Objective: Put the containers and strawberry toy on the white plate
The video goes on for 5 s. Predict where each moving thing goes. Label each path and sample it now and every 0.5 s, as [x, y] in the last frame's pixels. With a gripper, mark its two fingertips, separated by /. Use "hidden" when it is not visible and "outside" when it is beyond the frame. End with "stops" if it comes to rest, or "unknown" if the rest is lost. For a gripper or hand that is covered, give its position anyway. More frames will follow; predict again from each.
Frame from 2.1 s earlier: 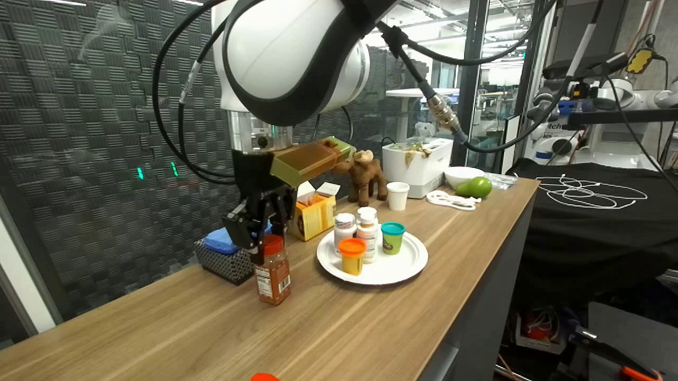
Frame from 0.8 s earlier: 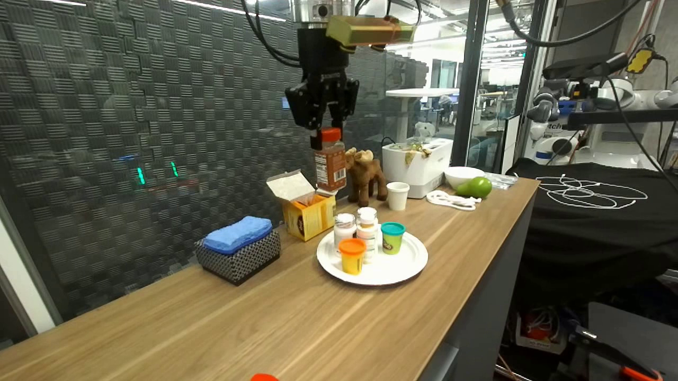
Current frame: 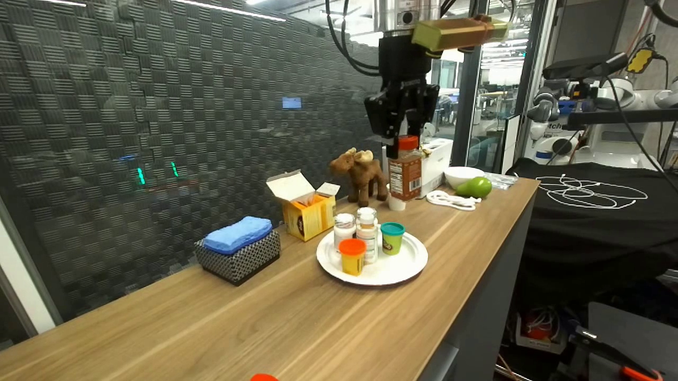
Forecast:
spice bottle with red lid: [406, 168] [406, 197] [407, 225] [401, 239] stops
gripper: [411, 149]/[393, 156] [422, 181]/[405, 189] [415, 207]/[398, 215] [408, 219]/[391, 227] [404, 221]/[387, 229] [403, 222]/[387, 229] [407, 217]/[383, 230] [407, 198]/[378, 213] [377, 198]/[339, 216] [350, 264]/[303, 300] [309, 291]/[244, 341]

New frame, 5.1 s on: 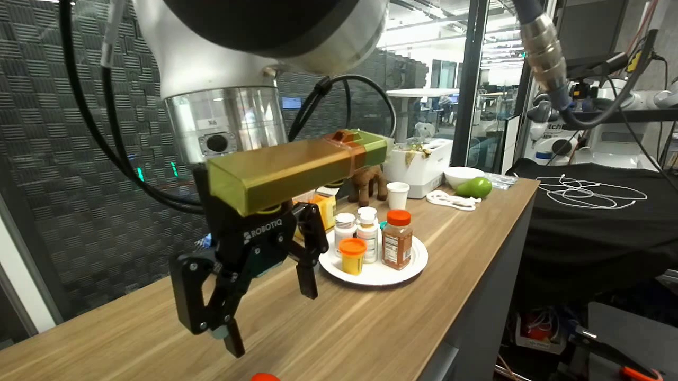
red strawberry toy: [265, 380] [265, 380] [265, 380] [265, 380] [269, 379] [279, 345] [292, 290] [315, 256] [348, 246] [365, 242] [380, 250]
gripper: [307, 294]/[240, 345] [306, 331]/outside [297, 356]/outside [297, 367]/outside [286, 380]/outside [280, 362]/outside [293, 280]/[264, 298] [322, 245]/[300, 261] [354, 239]/[334, 254] [371, 235]/[352, 250] [390, 245]/[372, 261]

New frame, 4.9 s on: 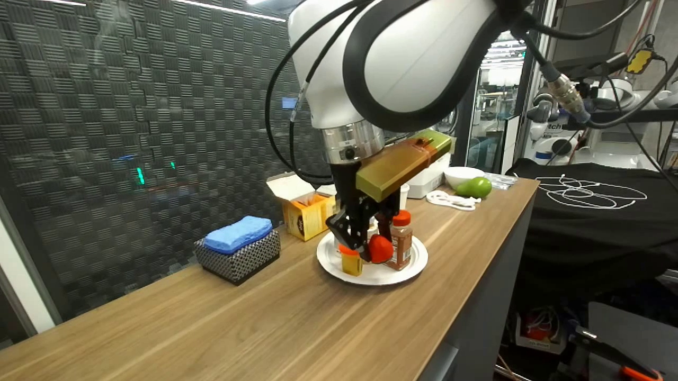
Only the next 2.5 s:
red strawberry toy: [379, 249] [381, 253] [378, 255] [375, 264] stops
gripper: [384, 242]/[366, 257] [386, 246]/[369, 262] [382, 247]/[367, 263] [388, 238]/[363, 269] [383, 226]/[354, 256] [397, 166]/[364, 183]

